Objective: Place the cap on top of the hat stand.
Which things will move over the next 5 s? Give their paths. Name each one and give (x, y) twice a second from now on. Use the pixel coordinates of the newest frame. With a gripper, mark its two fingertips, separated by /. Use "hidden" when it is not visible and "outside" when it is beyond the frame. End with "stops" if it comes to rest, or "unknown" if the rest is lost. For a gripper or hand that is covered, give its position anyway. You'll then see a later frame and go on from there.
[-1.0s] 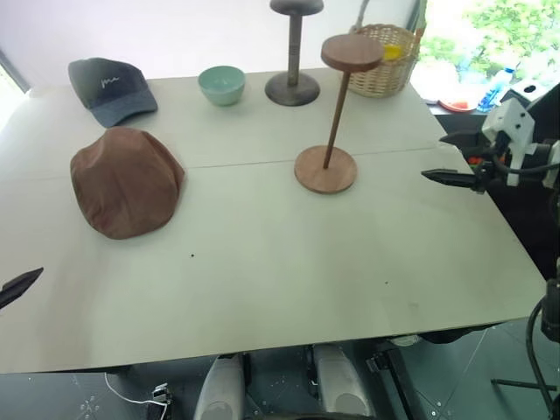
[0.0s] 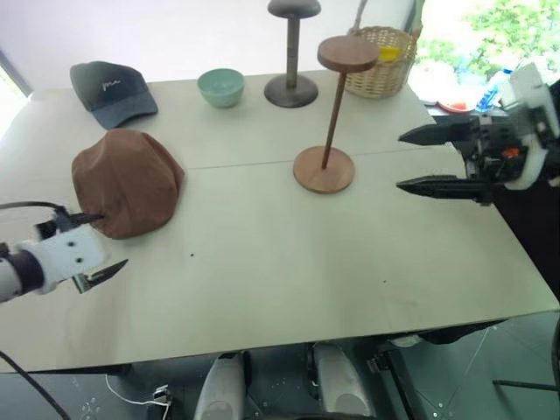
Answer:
brown flat cap: (128, 183) (138, 178) (141, 175) (145, 168) (148, 163) hidden (385, 37) (377, 75) (367, 80) (361, 81) (357, 79)
left gripper: (105, 216)/(129, 259) (130, 214)/(140, 252) (124, 192)/(129, 220) (124, 176)/(127, 190) (131, 176)/(132, 182) outside (341, 26)/(339, 32) (329, 71)/(330, 82) (255, 79)/(271, 118) (207, 100)/(216, 141) (211, 78)/(219, 116)
right gripper: (398, 139)/(396, 185) (384, 150)/(379, 199) (382, 140)/(373, 189) (383, 126)/(373, 174) (417, 99)/(401, 146) (493, 48)/(466, 94) (530, 39)/(494, 84) (508, 58)/(472, 100) (485, 84)/(444, 127) (411, 77)/(368, 132) (353, 63)/(320, 112)

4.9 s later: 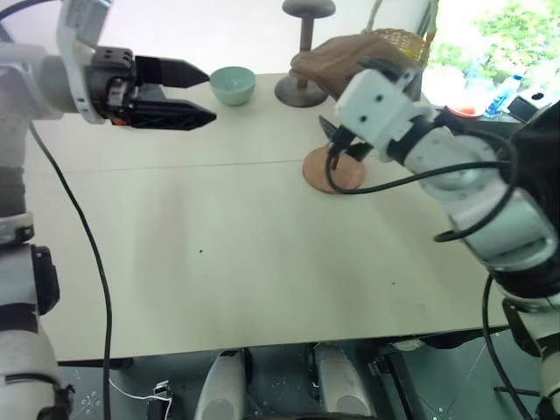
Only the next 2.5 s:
brown flat cap: (360, 81) (349, 74) (340, 70) (349, 74) (351, 85) (347, 89)
left gripper: (210, 78)/(217, 116) (217, 77)/(226, 115) (206, 67)/(217, 107) (191, 55)/(206, 94) (196, 53)/(210, 90) (193, 68)/(206, 103)
right gripper: (359, 61)/(319, 116) (332, 69)/(322, 93) (340, 63)/(342, 75) (360, 73)/(364, 81) (403, 71)/(378, 123) (477, 99)/(444, 152)

